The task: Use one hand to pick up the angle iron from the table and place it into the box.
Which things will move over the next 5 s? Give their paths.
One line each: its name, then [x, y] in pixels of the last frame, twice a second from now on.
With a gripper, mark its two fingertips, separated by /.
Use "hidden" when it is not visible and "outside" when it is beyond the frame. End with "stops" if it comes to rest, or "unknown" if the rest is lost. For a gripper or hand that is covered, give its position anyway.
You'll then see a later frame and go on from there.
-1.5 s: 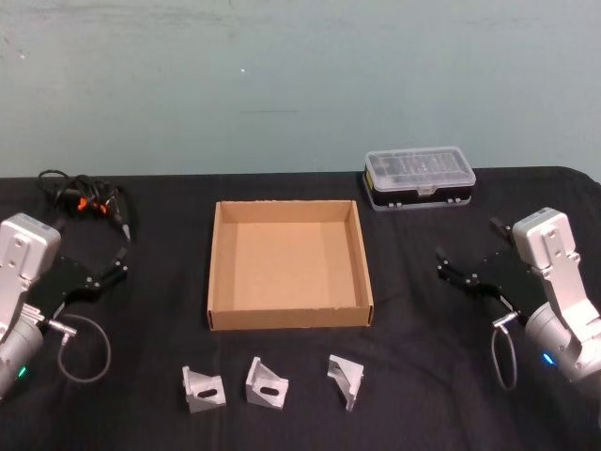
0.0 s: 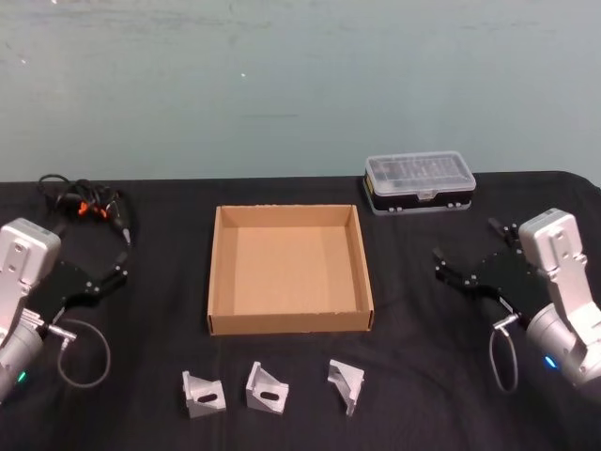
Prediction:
silver angle bracket: [346, 381] [346, 381] [346, 381] [346, 381] [346, 382] [346, 382] [346, 383] [344, 356] [338, 288] [324, 230] [302, 205]
robot's right gripper: [438, 248]/[490, 219] [418, 273]/[462, 235] [381, 392]/[399, 328] [352, 422]/[367, 357] [338, 416]/[356, 356] [335, 413]/[354, 355] [337, 402]/[350, 364] [338, 397]/[348, 365] [331, 329]/[344, 297] [309, 238]/[327, 212] [283, 220]/[301, 197]

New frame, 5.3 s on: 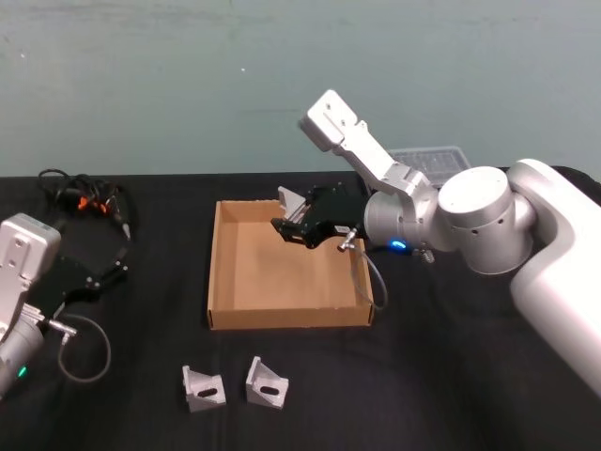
silver angle bracket: [292, 207] [294, 234] [295, 241] [294, 254] [294, 264] stops
robot's right gripper: [278, 224]/[295, 202] [279, 249]/[296, 228] [280, 252]/[297, 231] [276, 256]/[300, 227] [273, 261]/[304, 223] [276, 243]/[309, 204] [287, 327]/[308, 270] [276, 405]/[294, 342] [256, 414]/[277, 357] [248, 410]/[269, 354] [240, 407]/[262, 352]

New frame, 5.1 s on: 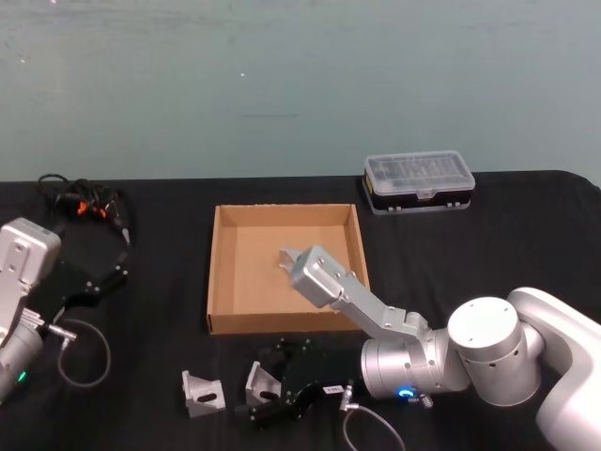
silver angle bracket: [266, 387] [265, 387] [265, 383] [268, 313] [283, 216] [311, 186] [316, 200] [319, 221] [320, 229] stops
robot's right gripper: [240, 407]/[262, 352] [243, 400]/[258, 360] [246, 392]/[256, 367] [247, 330]/[259, 305] [264, 212]/[279, 193] [297, 187]/[314, 173] [300, 204]/[317, 190] [302, 221]/[318, 207] [303, 227]/[318, 214] [296, 231]/[323, 208] [294, 232]/[328, 203]

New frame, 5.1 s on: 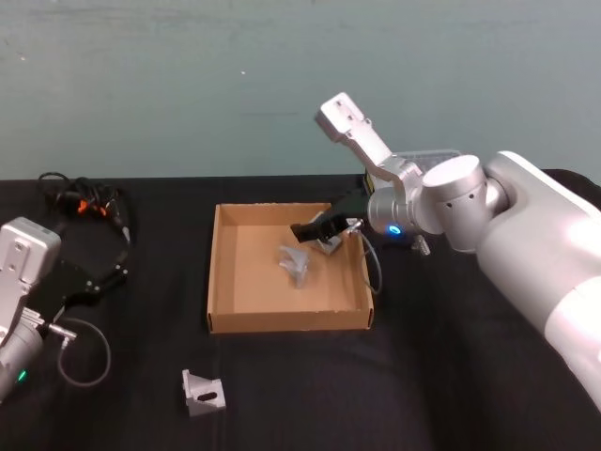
silver angle bracket: [203, 392] [203, 392] [203, 392] [203, 392] [203, 392] [203, 392] [203, 392] [202, 390] [202, 387] [225, 333] [249, 279]
robot's right gripper: [295, 226]/[330, 197] [287, 218]/[323, 188] [266, 289]/[293, 244] [235, 376]/[247, 313] [209, 415]/[212, 348] [187, 419]/[191, 356] [181, 422]/[185, 360] [180, 411]/[183, 369] [181, 404]/[184, 374] [196, 338]/[203, 311] [235, 244]/[249, 224]

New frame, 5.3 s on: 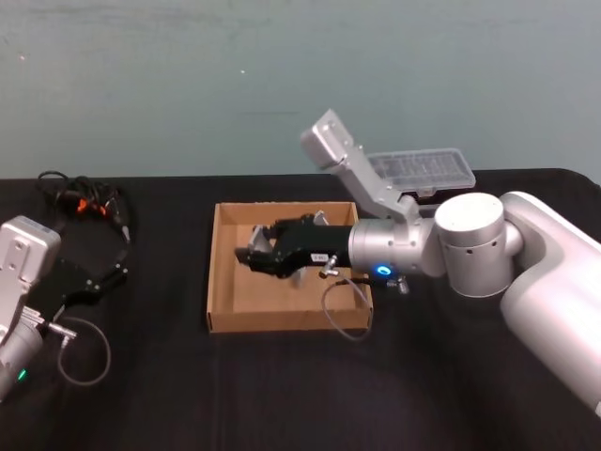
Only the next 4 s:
silver angle bracket: [263, 247] [259, 267] [256, 272] [254, 276] [258, 284] [259, 289] stops
robot's right gripper: [241, 250]/[256, 232] [238, 269]/[253, 250] [236, 274]/[250, 255] [233, 279]/[247, 260] [234, 280]/[248, 261] [227, 289]/[254, 253] [220, 271]/[250, 231] [269, 250]/[306, 208] [325, 250]/[371, 215]

